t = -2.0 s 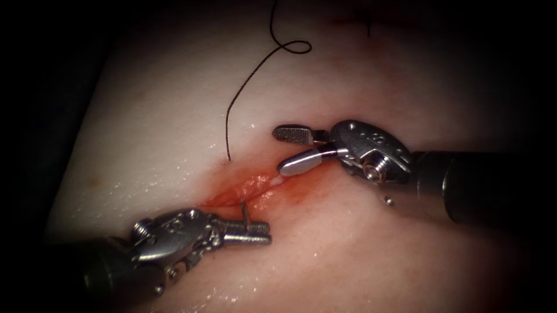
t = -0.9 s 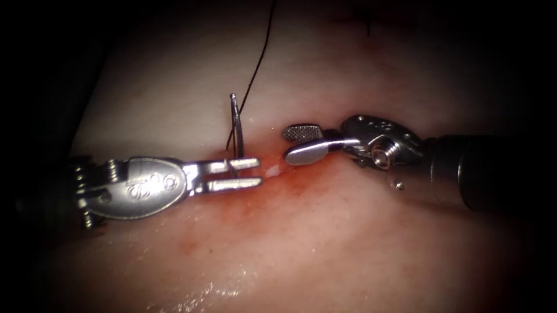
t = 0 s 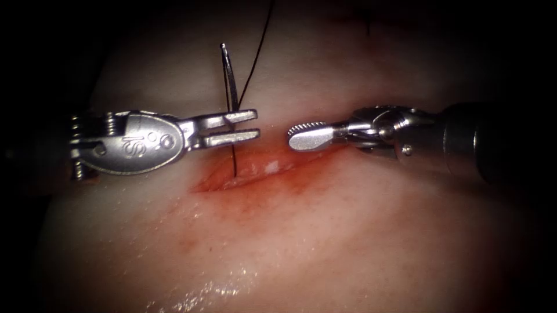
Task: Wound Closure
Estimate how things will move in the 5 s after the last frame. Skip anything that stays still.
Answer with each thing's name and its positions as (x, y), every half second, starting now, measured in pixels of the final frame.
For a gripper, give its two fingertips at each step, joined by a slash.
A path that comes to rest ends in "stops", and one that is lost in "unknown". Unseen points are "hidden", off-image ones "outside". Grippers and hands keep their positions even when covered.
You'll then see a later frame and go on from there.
curved suture needle: (231, 90) (228, 87) (240, 137) (249, 159) (255, 162) (260, 165) (265, 168) (267, 157) (266, 158) (264, 158) (261, 163)
black suture thread: (244, 92) (244, 92) (239, 106) (237, 114) (236, 117) (236, 117) (236, 117) (238, 110) (239, 107) (241, 102) (239, 99)
left gripper: (256, 114)/(259, 133) (255, 115)/(259, 134) (264, 168)/(267, 185) (272, 193)/(275, 208) (277, 195)/(281, 215) (270, 184)/(280, 228) (263, 172)/(278, 242) (251, 180)/(272, 270) (245, 198)/(250, 222) (242, 193)/(243, 200) (234, 190)/(233, 197)
right gripper: (288, 132)/(289, 143) (292, 130)/(292, 139) (272, 131)/(275, 142) (254, 137)/(257, 149) (241, 145)/(242, 156) (243, 146)/(243, 156) (244, 148)/(243, 155) (244, 129)/(243, 137) (242, 120)/(242, 131) (240, 114)/(241, 128) (237, 117)/(238, 133)

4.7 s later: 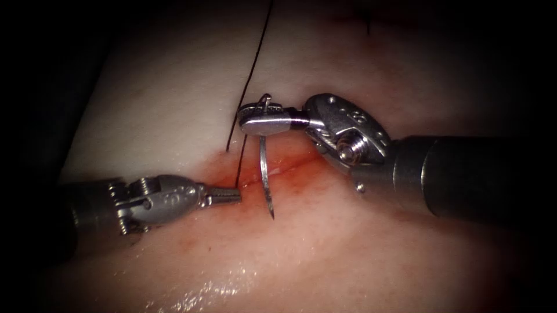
curved suture needle: (264, 157) (260, 166) (250, 169) (235, 161) (235, 160) (236, 173) (237, 181) (233, 186) (232, 189) (237, 184) (241, 181)
black suture thread: (242, 101) (238, 99) (235, 99) (234, 102) (232, 102) (231, 103) (230, 104) (230, 105) (233, 104) (238, 102) (238, 100)
left gripper: (240, 192)/(241, 200) (230, 189)/(230, 195) (224, 189)/(222, 194) (226, 192)/(221, 200) (228, 191)/(219, 203) (229, 190)/(218, 202) (229, 190)/(218, 201) (222, 189)/(215, 201) (209, 191)/(210, 207) (222, 218)/(227, 234) (247, 240)/(250, 252)
right gripper: (239, 111)/(240, 127) (235, 120)/(237, 135) (226, 122)/(228, 138) (215, 113)/(216, 130) (215, 113)/(215, 129) (212, 131)/(211, 147) (208, 142)/(207, 158) (202, 147)/(201, 163) (200, 149)/(199, 165) (208, 140)/(203, 156) (213, 133)/(207, 148)

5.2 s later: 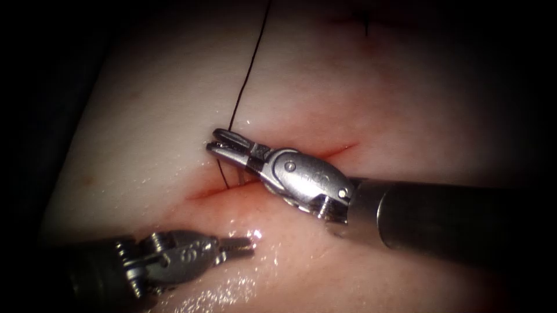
curved suture needle: (241, 181) (241, 180) (240, 178) (239, 180) (238, 183) (236, 191) (227, 200) (221, 207) (221, 202) (228, 192) (234, 188)
black suture thread: (238, 100) (237, 102) (236, 104) (234, 106) (233, 108) (232, 113) (230, 118) (228, 122) (226, 126) (227, 131) (229, 132)
left gripper: (253, 241)/(254, 251) (250, 247)/(251, 256) (247, 253)/(248, 261) (244, 255)/(246, 264) (243, 257)/(244, 267) (241, 260)/(242, 269) (242, 264)/(242, 272) (241, 267)/(242, 276) (223, 277)/(223, 285) (205, 282)/(206, 290) (206, 279)/(206, 287)
right gripper: (213, 132)/(207, 147) (215, 128)/(209, 142) (217, 125)/(211, 138) (216, 127)/(210, 140) (214, 135)/(210, 145) (211, 153)/(210, 157) (204, 169)/(202, 174) (197, 183)/(196, 187) (195, 162)/(191, 171) (209, 149)/(202, 170) (221, 152)/(210, 179)

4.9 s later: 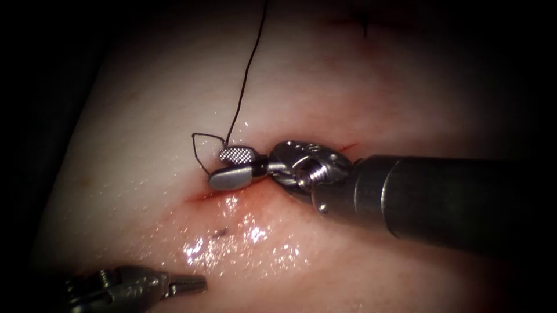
curved suture needle: (234, 188) (235, 186) (236, 187) (233, 196) (231, 203) (232, 201) (235, 194) (237, 195) (225, 202) (213, 217) (197, 241)
black suture thread: (229, 132) (230, 131) (231, 131) (232, 133) (232, 135) (236, 134) (242, 131) (242, 131) (252, 128) (260, 123) (259, 119)
left gripper: (205, 279)/(206, 288) (207, 276)/(208, 285) (208, 277)/(209, 286) (211, 272)/(213, 281) (214, 268)/(215, 277) (208, 256)/(210, 270) (207, 233)/(210, 251) (231, 214)/(234, 230) (233, 204)/(234, 217) (226, 207)/(224, 217) (203, 240)/(200, 252)
right gripper: (219, 155)/(209, 182) (231, 137)/(217, 161) (220, 149)/(216, 156) (217, 166)/(214, 171) (216, 179)/(215, 183) (231, 169)/(228, 175) (260, 147)/(257, 156) (286, 150)/(287, 160) (277, 192)/(281, 216) (254, 225)/(261, 259) (237, 223)/(243, 261)

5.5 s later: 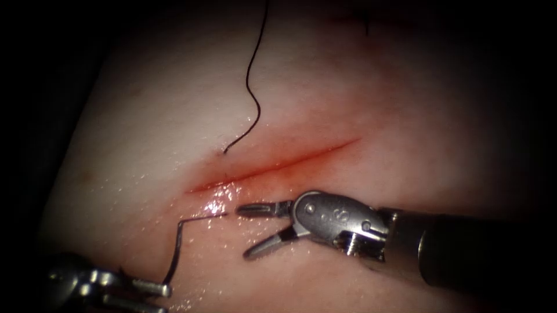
curved suture needle: (172, 264) (170, 273) (172, 277) (174, 282) (139, 228) (111, 184) (113, 177) (117, 172) (89, 152) (71, 135) (77, 130)
black suture thread: (257, 122) (234, 138) (231, 156) (229, 175) (223, 198) (212, 210) (209, 200) (209, 193) (195, 201) (183, 204) (183, 203)
left gripper: (170, 290)/(166, 311) outside outside outside outside (132, 205)/(135, 224) (134, 197)/(138, 216) (134, 193)/(138, 211) (101, 162)/(105, 179) (82, 137)/(87, 153) (92, 136)/(97, 150)
right gripper: (237, 210)/(244, 256) (233, 235)/(239, 270) (233, 271)/(238, 289) (233, 306)/(237, 309) (225, 250)/(235, 279) (210, 216)/(217, 239) (224, 275)/(227, 278) (238, 312)/(241, 312) (231, 212)/(247, 263) (219, 222)/(228, 247) (225, 250)/(228, 259)

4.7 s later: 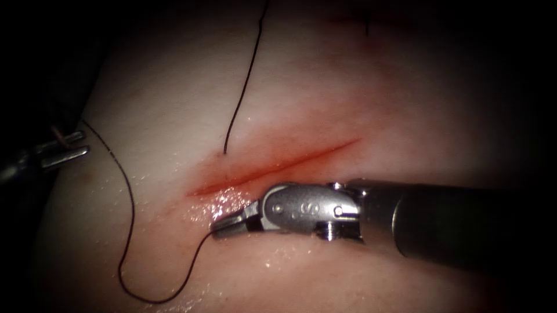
curved suture needle: (71, 133) (81, 131) (89, 133) (91, 134) (93, 136) (99, 136) (99, 137) (97, 137) (84, 133) (82, 132) (85, 136)
black suture thread: (181, 203) (187, 198) (193, 190) (191, 191) (191, 193) (191, 202) (183, 212) (197, 214) stops
left gripper: (84, 134)/(89, 150) (101, 138)/(105, 153) (114, 141)/(119, 156) (115, 143)/(121, 158) (118, 147)/(123, 162) (123, 147)/(127, 162) (124, 149)/(129, 164) (121, 149)/(125, 163) (104, 139)/(108, 154) (101, 138)/(107, 154) (107, 145)/(113, 160)
right gripper: (211, 228)/(215, 237) (225, 250)/(228, 259) outside (227, 232)/(243, 270) (221, 242)/(225, 250) (241, 303)/(245, 312) outside (242, 230)/(268, 282) (274, 248)/(302, 306) (362, 231)/(390, 292) (274, 195)/(299, 250)

